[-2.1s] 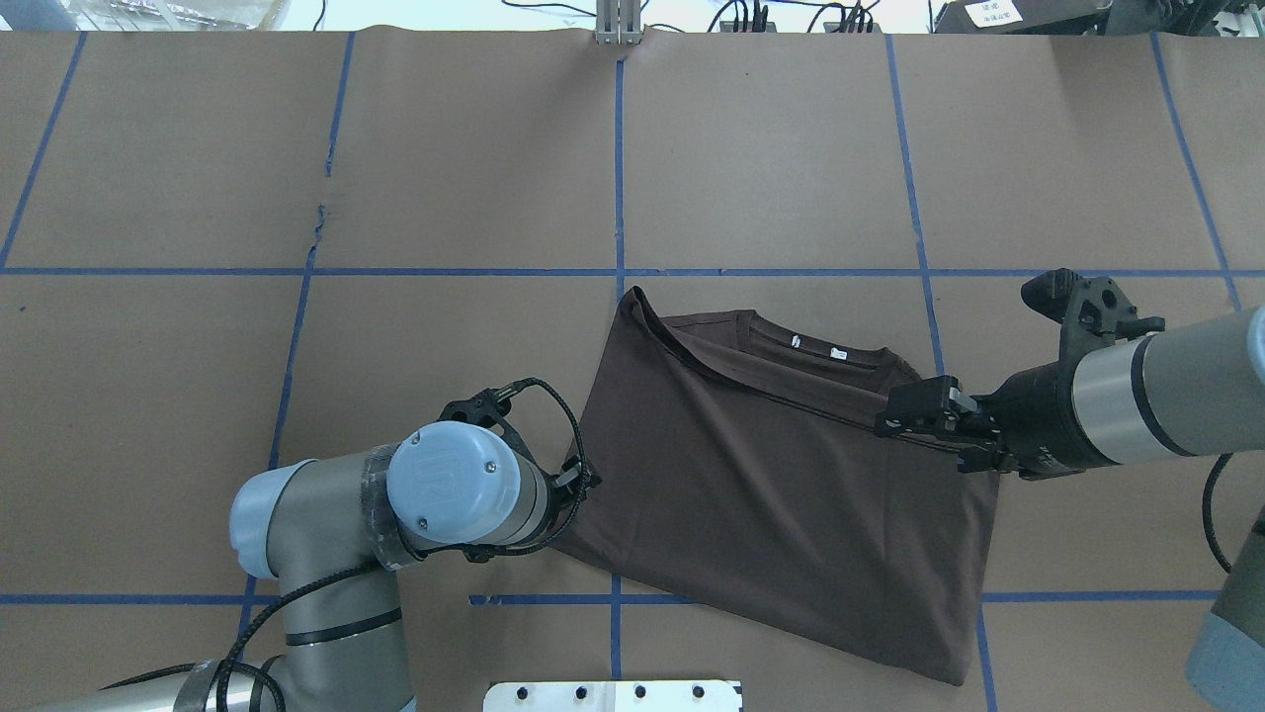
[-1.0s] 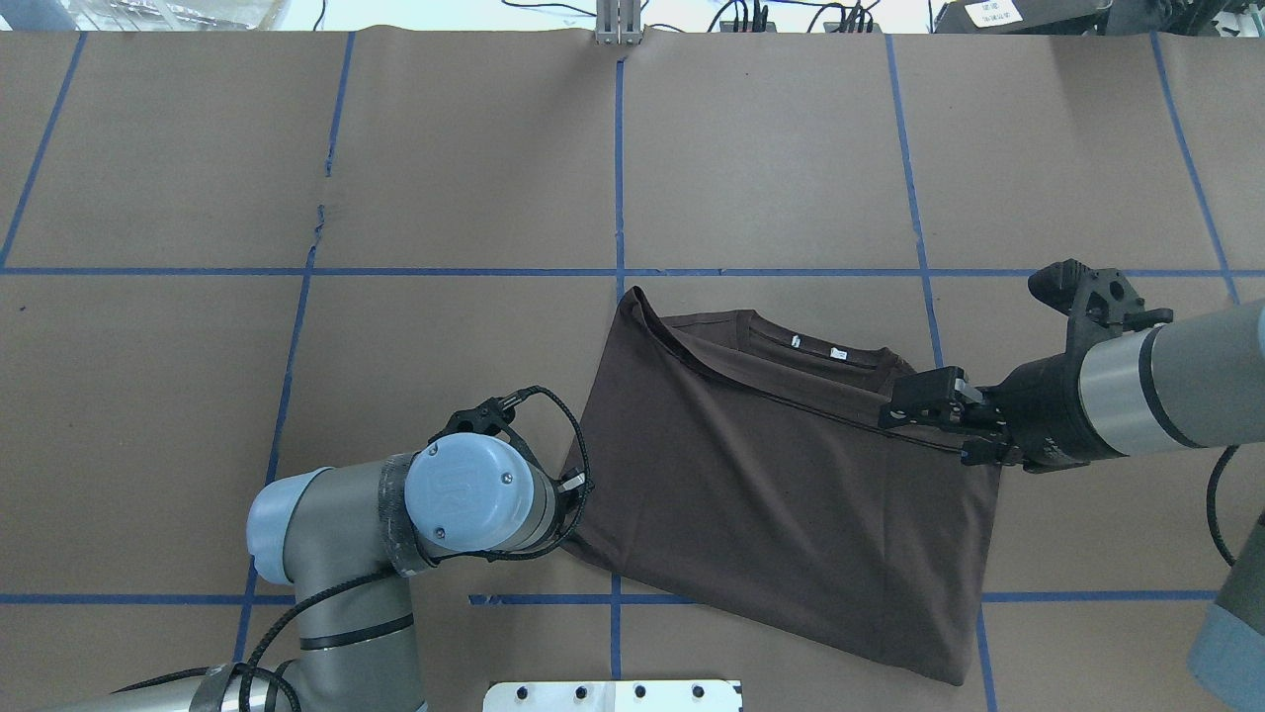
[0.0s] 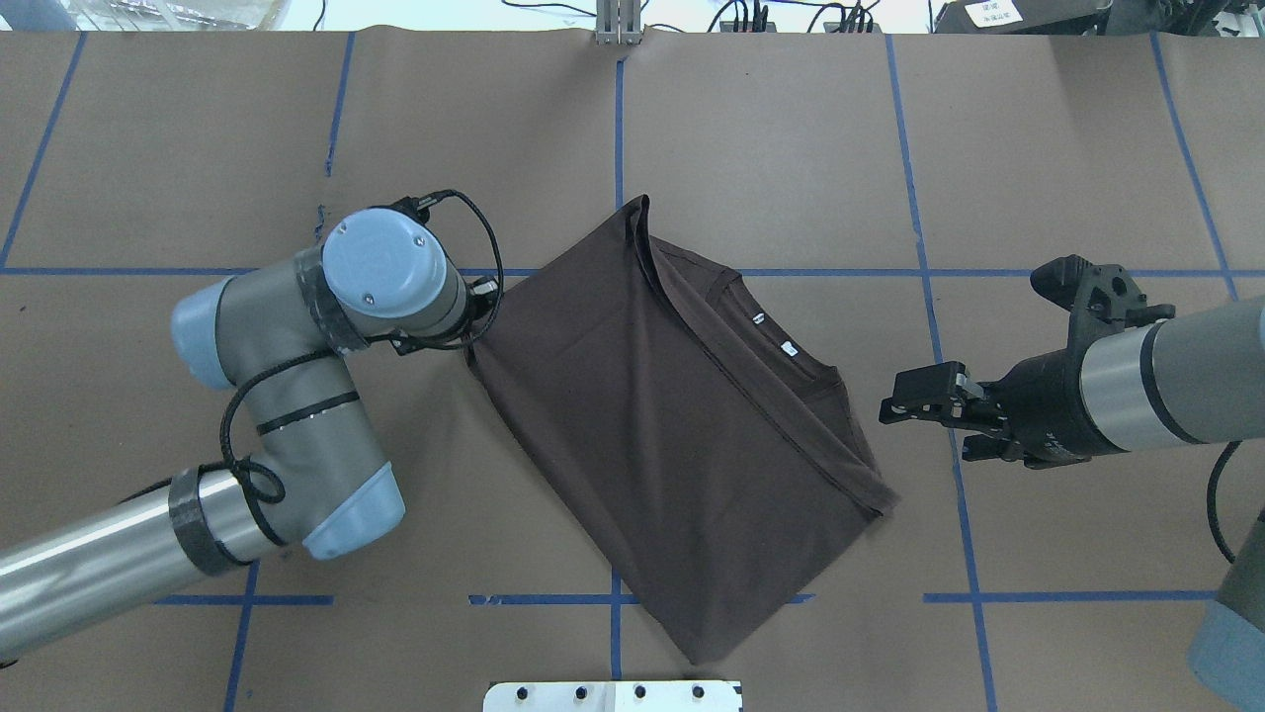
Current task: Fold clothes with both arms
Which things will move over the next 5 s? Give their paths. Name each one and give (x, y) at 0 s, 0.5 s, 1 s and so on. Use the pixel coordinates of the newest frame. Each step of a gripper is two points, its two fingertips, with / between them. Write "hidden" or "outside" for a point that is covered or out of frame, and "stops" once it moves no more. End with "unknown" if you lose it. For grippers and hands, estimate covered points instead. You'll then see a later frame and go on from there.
dark brown T-shirt: (674, 419) (634, 369) (614, 342) stops
robot's left gripper: (463, 329)/(465, 328) (471, 199)/(473, 198) (509, 152)/(510, 151) (476, 128)/(512, 116) (439, 140)/(508, 121) (420, 233)/(496, 219) (421, 265)/(499, 252) stops
robot's right gripper: (883, 414)/(959, 448) (883, 407)/(958, 441) (888, 394)/(963, 430) (874, 382)/(948, 417) (773, 359)/(854, 385) (678, 396)/(756, 406) (667, 450)/(742, 451) (685, 464)/(760, 459) (687, 466)/(761, 462) (701, 470)/(775, 464) (732, 474)/(807, 467)

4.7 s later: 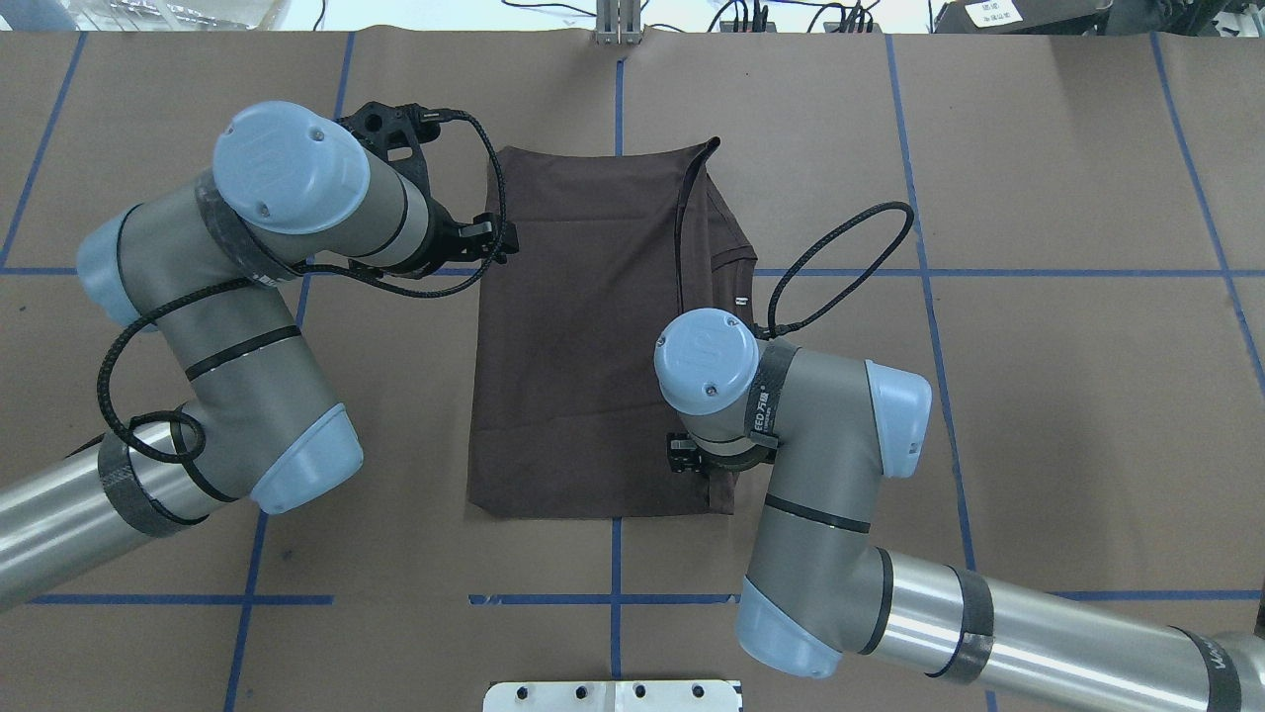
robot's left gripper: (422, 268)/(499, 254) (423, 269)/(501, 256) (425, 271)/(503, 257) (425, 271)/(503, 257) (423, 272)/(501, 258) (423, 272)/(501, 258) (423, 272)/(501, 259) (424, 272)/(501, 259) (425, 272)/(503, 258) (418, 310)/(494, 291) (448, 417)/(516, 383)
robot's right gripper: (709, 471)/(784, 464) (756, 474)/(832, 466) (794, 461)/(873, 448) (712, 451)/(787, 437) (689, 464)/(762, 448) (694, 475)/(767, 459) (708, 476)/(781, 460) (748, 475)/(822, 460) (799, 467)/(876, 451) (742, 400)/(824, 392) (711, 383)/(793, 380)

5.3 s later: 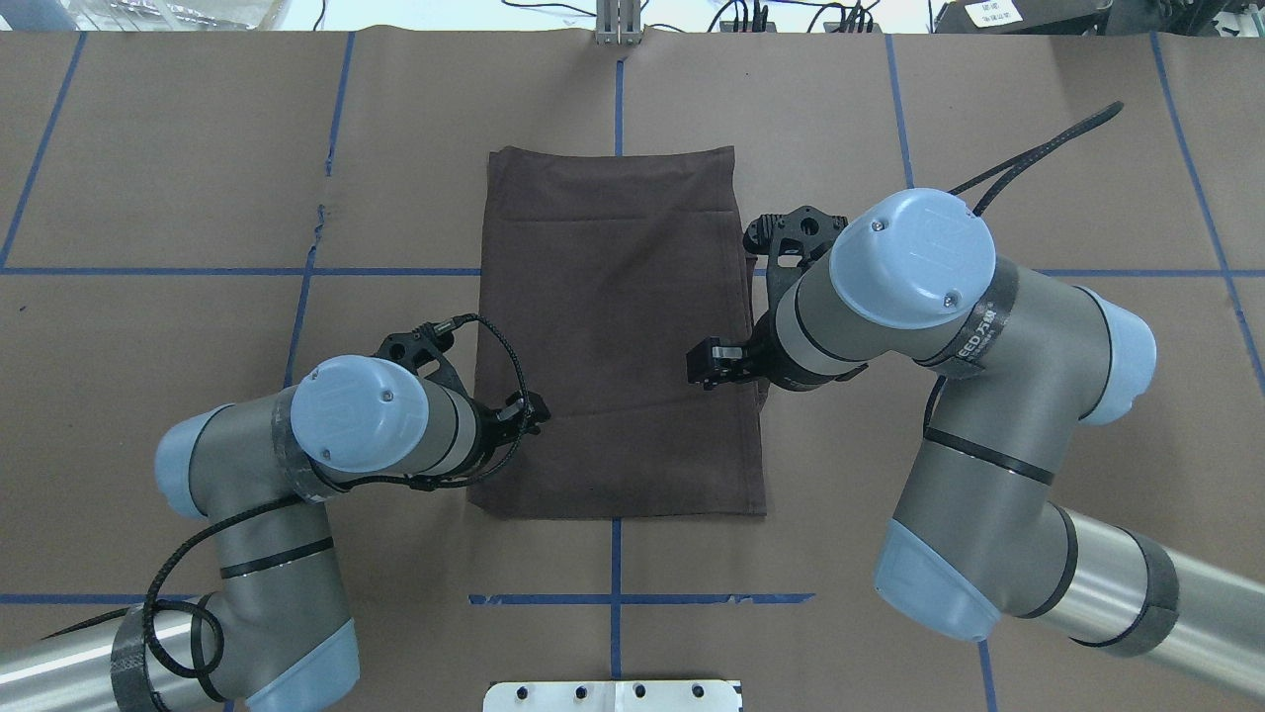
robot's left gripper: (468, 460)/(532, 422) (465, 486)/(524, 450) (461, 493)/(518, 459) (471, 492)/(512, 467) (475, 491)/(506, 472) (465, 499)/(505, 475) (472, 507)/(504, 489) (471, 512)/(502, 494) (470, 512)/(500, 495) (489, 503)/(489, 503) (491, 499)/(492, 498)

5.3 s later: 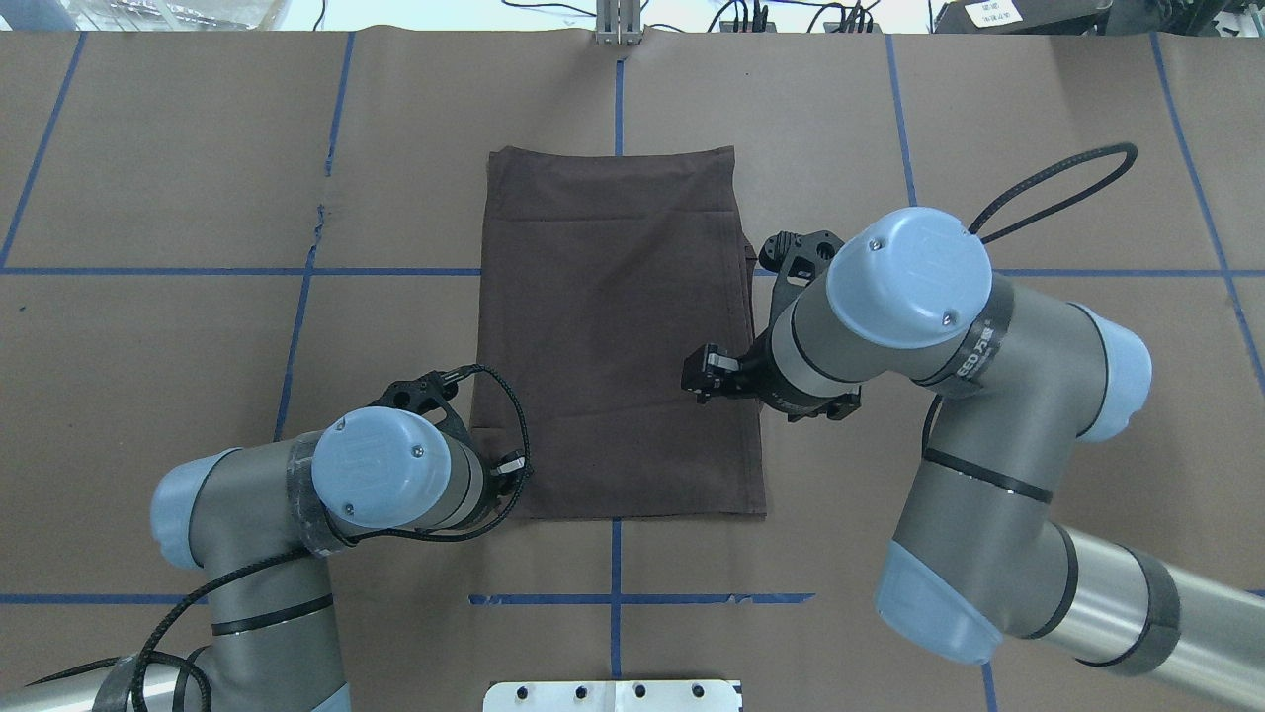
dark brown T-shirt: (617, 336) (617, 336) (617, 336) (617, 336) (617, 336) (617, 336) (618, 336) (618, 337) (614, 346) (591, 407) (592, 373)
robot's left gripper: (492, 497)/(493, 496) (493, 495)/(494, 495) (496, 497)/(497, 497) (495, 501)/(496, 501) (494, 497)/(495, 497) (493, 496)/(494, 496) (492, 493)/(493, 493) (492, 493)/(492, 493) (491, 505)/(492, 504) (466, 583)/(467, 582) (456, 499)/(457, 499)
robot's right gripper: (703, 396)/(786, 412) (678, 452)/(753, 488) (686, 467)/(755, 504) (696, 489)/(765, 524) (702, 493)/(769, 527) (711, 497)/(760, 522) (726, 504)/(743, 512) (724, 493)/(727, 494) (710, 492)/(713, 493) (720, 517)/(723, 519) (705, 436)/(708, 438)

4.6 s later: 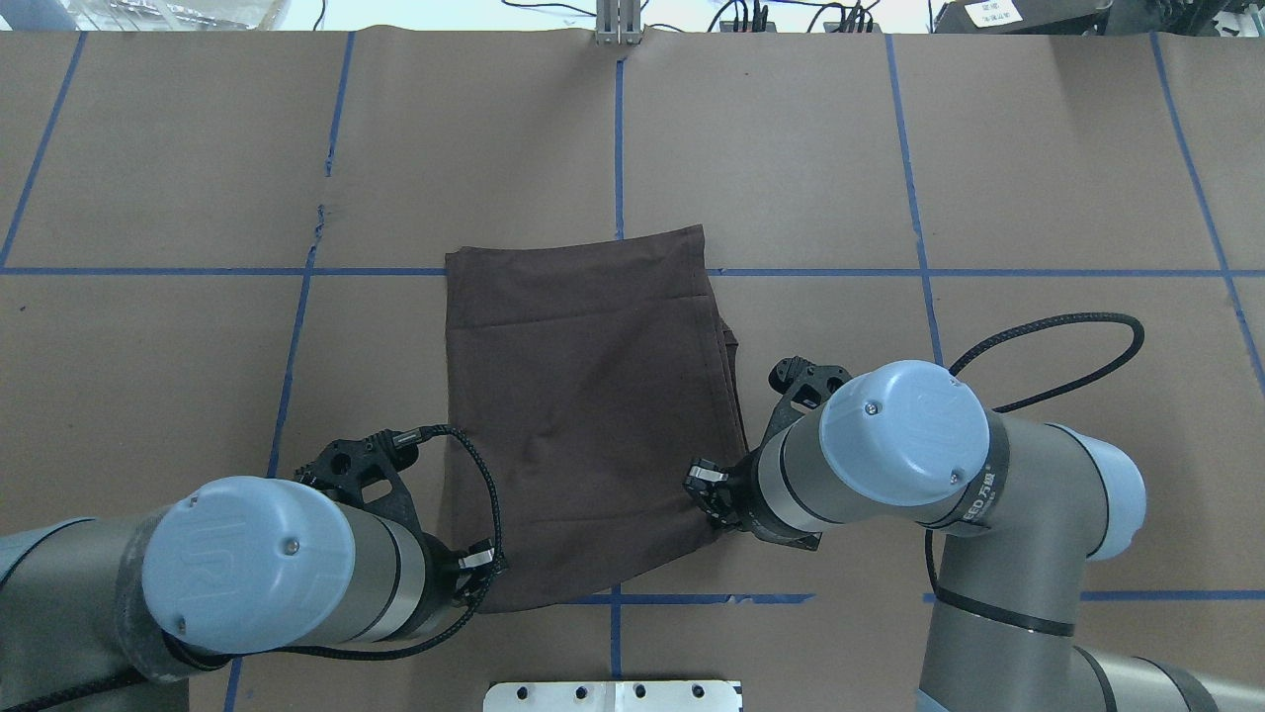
dark brown T-shirt: (589, 413) (593, 368) (589, 354) (585, 343) (585, 326) (585, 309) stops
robot's left gripper: (466, 586)/(467, 586) (453, 479)/(454, 478) (447, 347)/(448, 347) (445, 308)/(446, 308) (424, 217)/(440, 211) (335, 133)/(403, 115) (235, 119)/(311, 118) (5, 101)/(85, 129) outside outside outside
robot's right gripper: (719, 516)/(722, 518) (704, 422)/(707, 423) (675, 321)/(677, 322) (651, 264)/(654, 266) (661, 188)/(675, 198) (711, 115)/(769, 145) (911, 101)/(984, 114) (1192, 176)/outside outside outside outside

